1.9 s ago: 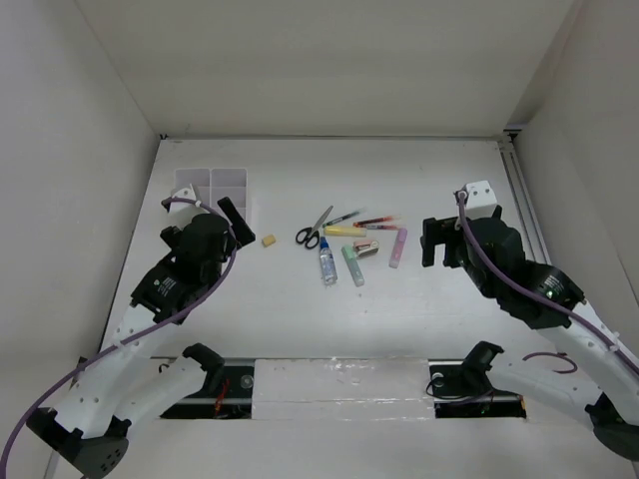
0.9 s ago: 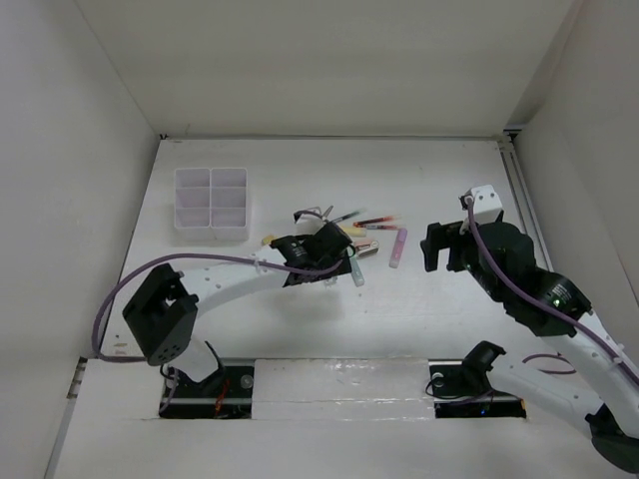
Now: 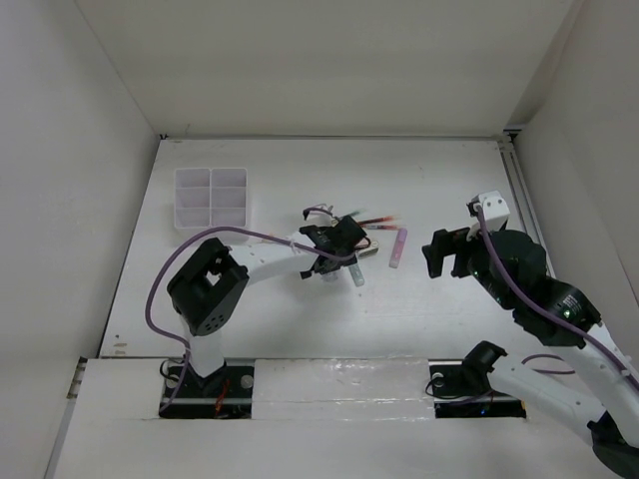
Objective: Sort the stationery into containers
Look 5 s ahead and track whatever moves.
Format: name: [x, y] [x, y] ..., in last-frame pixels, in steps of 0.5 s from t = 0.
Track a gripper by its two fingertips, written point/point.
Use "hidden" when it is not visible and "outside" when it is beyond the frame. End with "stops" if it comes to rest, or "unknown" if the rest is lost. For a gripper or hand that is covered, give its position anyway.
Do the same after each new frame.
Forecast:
robot's left gripper: [312, 269]/[343, 260] [310, 259]/[335, 251] [317, 257]/[327, 254] [318, 255]/[327, 253] [241, 164]/[249, 158] [198, 142]/[206, 136] [171, 121]/[179, 116] [168, 142]/[176, 136] [168, 158]/[175, 152] [168, 162]/[173, 154] [171, 167]/[176, 160]
robot's right gripper: [424, 245]/[462, 235] [425, 246]/[463, 235] [424, 246]/[462, 236] [424, 247]/[462, 236] [419, 248]/[456, 236] [400, 255]/[432, 240] [396, 258]/[427, 241] [392, 261]/[423, 244] [392, 261]/[422, 244] [389, 261]/[419, 244] [386, 260]/[416, 242]

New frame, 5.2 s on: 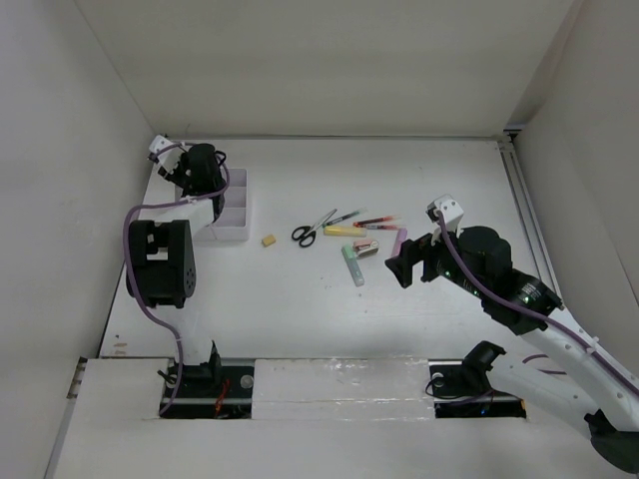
green highlighter: [352, 265] [352, 265] [352, 265] [352, 265] [352, 265] [352, 265] [352, 265] [352, 265] hidden hidden [340, 244]
robot's left gripper: [173, 170]/[177, 162] [174, 175]/[181, 164] [163, 164]/[184, 132] [180, 136]/[209, 108] [288, 195]/[324, 195] [285, 199]/[320, 199] [288, 211]/[320, 212] [276, 198]/[311, 191] [258, 193]/[294, 180] [257, 195]/[293, 182] [298, 221]/[328, 213]
robot's right gripper: [386, 259]/[416, 242] [384, 259]/[413, 241] [382, 259]/[411, 241] [380, 256]/[410, 238] [390, 254]/[420, 237] [381, 264]/[409, 246] [379, 263]/[407, 246] [361, 268]/[384, 257] [344, 277]/[361, 268] [345, 271]/[351, 268] [339, 255]/[346, 251]

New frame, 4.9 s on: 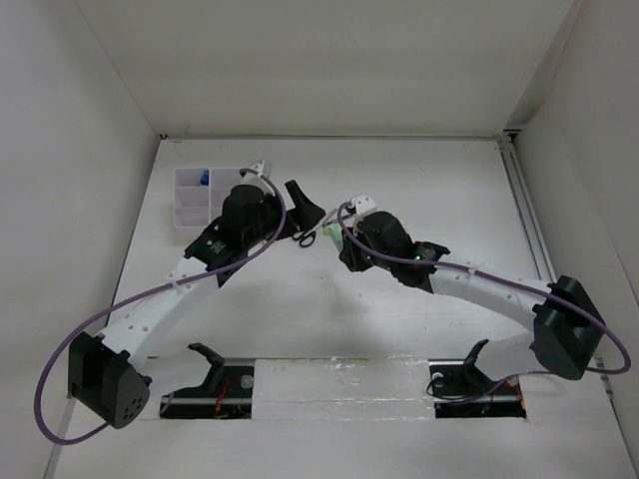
green highlighter: [340, 245] [335, 230] [335, 228] [294, 182] hidden hidden hidden hidden [242, 180] stops
robot's left gripper: [294, 220]/[324, 211] [321, 222]/[345, 215] [336, 217]/[339, 216] [301, 174]/[305, 172] [208, 146]/[212, 143] [209, 153]/[213, 150] [212, 163]/[216, 160] [216, 170]/[233, 157] [214, 144]/[246, 120] [228, 127]/[265, 106] [235, 128]/[273, 109]
robot's right gripper: [341, 256]/[347, 252] [334, 236]/[341, 233] [333, 235]/[340, 231] [335, 249]/[363, 235] [369, 255]/[398, 242] [374, 261]/[403, 248] [374, 261]/[404, 248] [377, 260]/[409, 251] [394, 257]/[428, 259] [383, 255]/[409, 256] [389, 256]/[403, 257]

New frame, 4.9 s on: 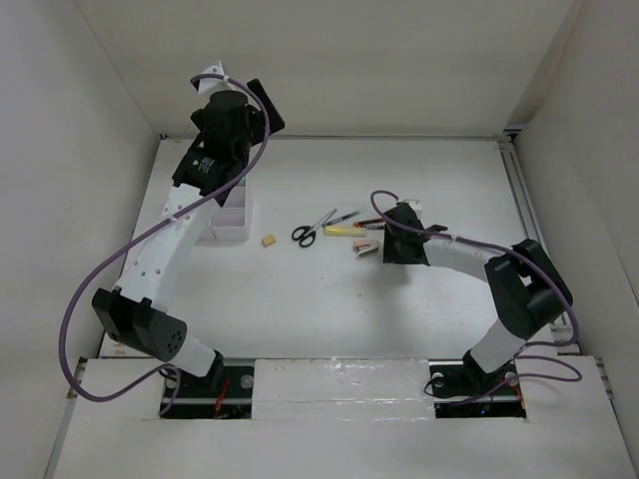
pink highlighter: hidden hidden [396, 229] [379, 221] [364, 214] [325, 192] [240, 155] hidden hidden hidden hidden
robot's left gripper: [235, 128]/[272, 109] [247, 131]/[284, 115] [324, 161]/[358, 158] [353, 197]/[377, 193] [364, 197]/[370, 195] [339, 171]/[343, 170] [219, 138]/[223, 134] [204, 151]/[208, 147] [204, 160]/[208, 156] [203, 165]/[218, 151] [200, 144]/[230, 116]
robot's right gripper: [389, 257]/[405, 258] [390, 254]/[398, 254] [393, 241]/[401, 241] [372, 229]/[379, 228] [355, 221]/[362, 219] [354, 229]/[378, 224] [373, 248]/[397, 243] [375, 252]/[398, 247] [375, 256]/[398, 251] [376, 258]/[399, 253] [368, 256]/[393, 249]

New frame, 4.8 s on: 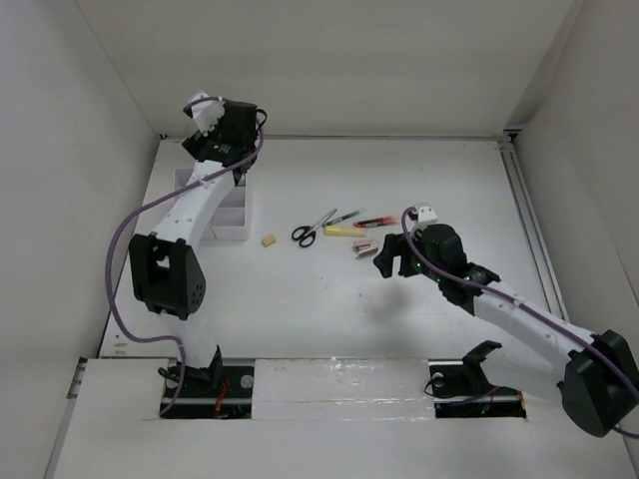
yellow highlighter: [344, 232] [344, 232] [344, 232] [345, 231] [345, 230] [343, 226] [340, 223] [327, 209] [308, 213] [292, 212] [277, 193]
robot's left gripper: [207, 157]/[234, 132] [207, 174]/[239, 149] [217, 205]/[251, 186] [227, 206]/[261, 190] [233, 204]/[266, 189] [233, 204]/[266, 190] [234, 204]/[267, 190] [262, 210]/[289, 199] [284, 199]/[301, 191] [294, 196]/[296, 195] [285, 182]/[289, 180]
robot's right gripper: [373, 260]/[399, 254] [345, 231]/[366, 217] [343, 248]/[355, 232] [341, 244]/[351, 228] [342, 241]/[352, 225] [346, 237]/[350, 232] [342, 246]/[345, 241] [328, 219]/[333, 213] [309, 220]/[314, 216] [299, 225]/[303, 220] [289, 220]/[312, 202]

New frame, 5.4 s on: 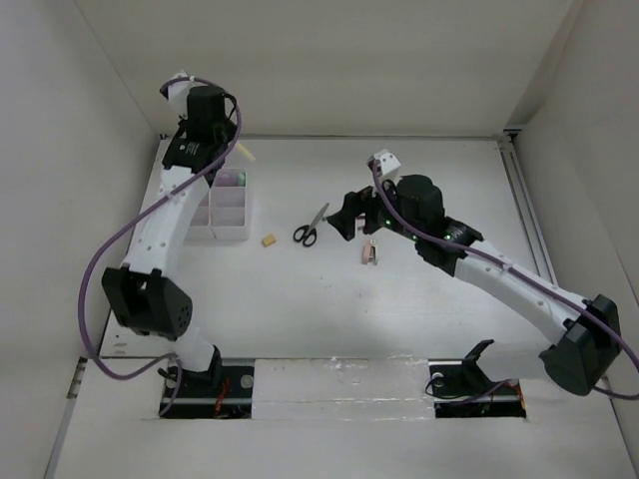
yellow highlighter: [238, 146] [223, 172] [221, 171] [222, 172] [234, 180] [234, 180] hidden hidden hidden hidden hidden
robot's left gripper: [221, 128]/[226, 124] [206, 159]/[211, 156] [204, 155]/[209, 152] [201, 158]/[206, 154] [197, 156]/[225, 132] [196, 149]/[233, 127] [211, 190]/[249, 176] [218, 187]/[255, 175] stops
robot's right gripper: [328, 219]/[355, 203] [352, 224]/[379, 209] [350, 228]/[376, 213] [349, 230]/[375, 214] [360, 222]/[389, 213] [391, 215]/[413, 221] [396, 208]/[409, 216] [389, 216]/[400, 224] [374, 221]/[384, 228] [366, 220]/[376, 227] [366, 221]/[376, 227]

